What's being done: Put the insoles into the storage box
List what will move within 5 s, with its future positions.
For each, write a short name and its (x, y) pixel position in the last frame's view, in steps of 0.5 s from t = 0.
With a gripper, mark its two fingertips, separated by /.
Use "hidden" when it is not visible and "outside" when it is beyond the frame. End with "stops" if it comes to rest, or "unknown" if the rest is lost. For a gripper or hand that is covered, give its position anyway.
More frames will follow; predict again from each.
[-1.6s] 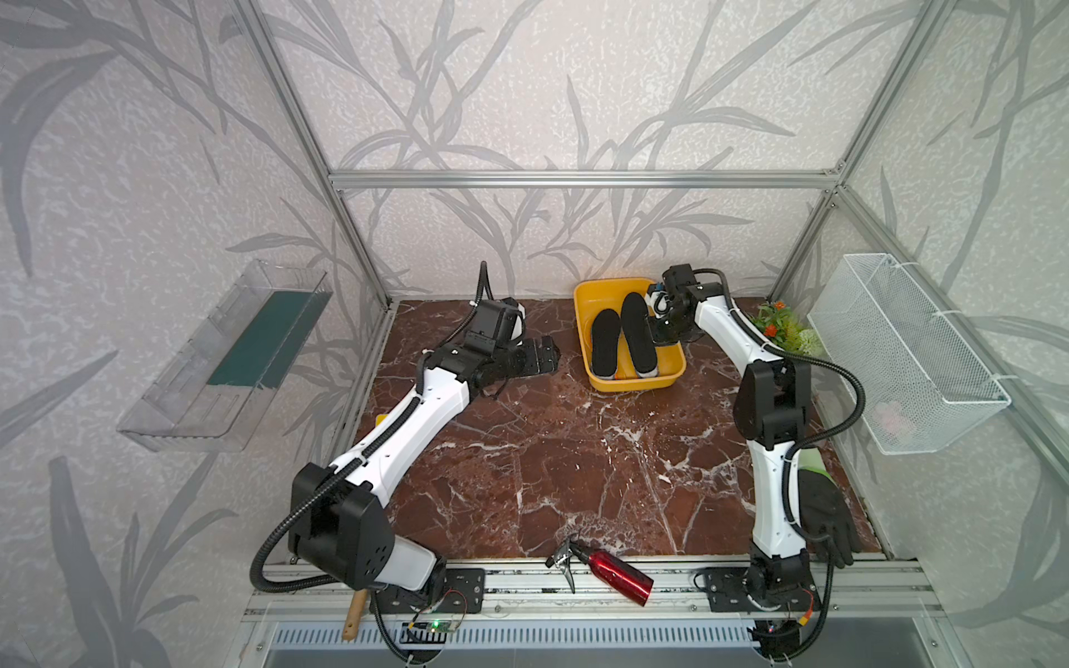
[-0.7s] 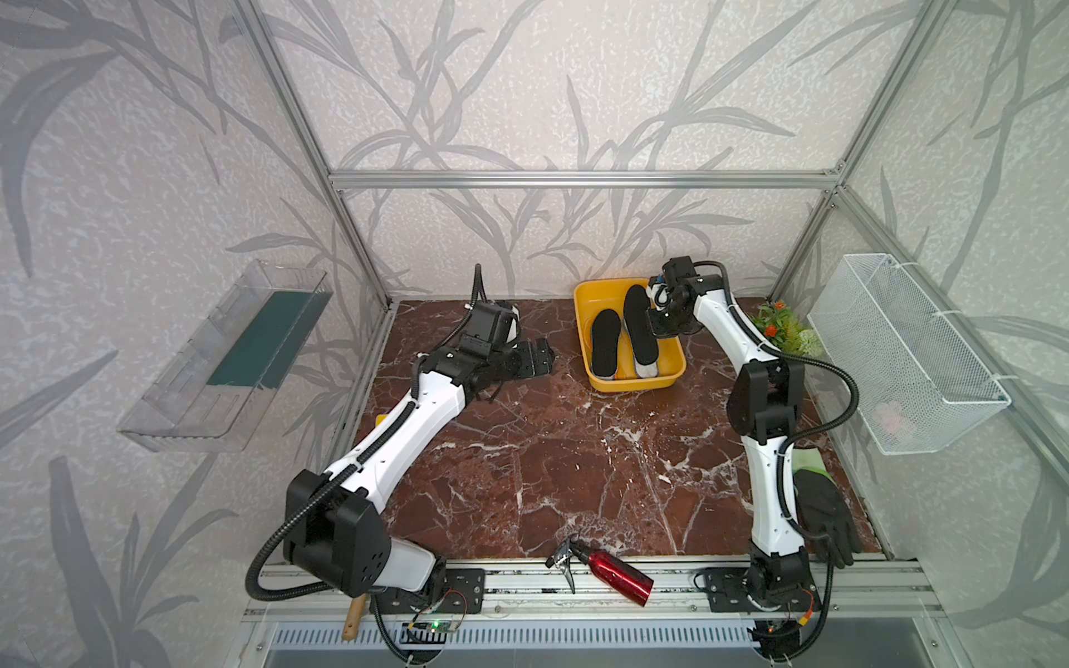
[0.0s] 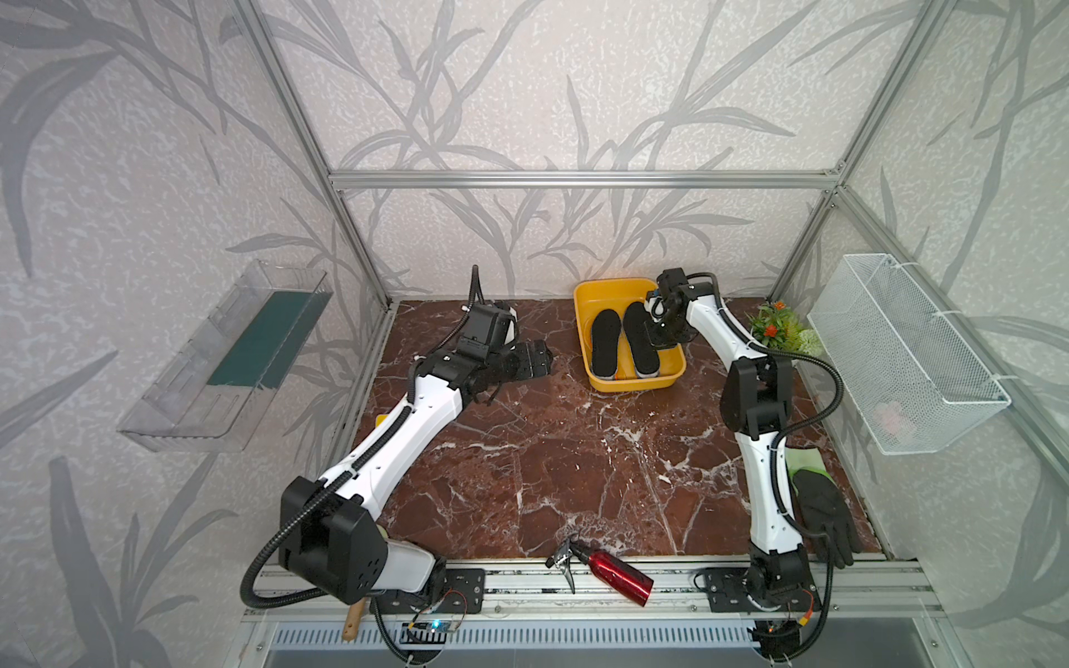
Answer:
robot's left gripper: (512, 364)/(551, 357) (511, 365)/(550, 357) (503, 366)/(542, 354) (456, 375)/(499, 364) (418, 385)/(463, 378) (414, 400)/(457, 392) stops
robot's right gripper: (653, 347)/(654, 347) (652, 350)/(658, 350) (650, 342)/(664, 340) (670, 343)/(691, 340) (694, 395)/(715, 393) (687, 396)/(708, 392) (681, 396)/(719, 390) stops

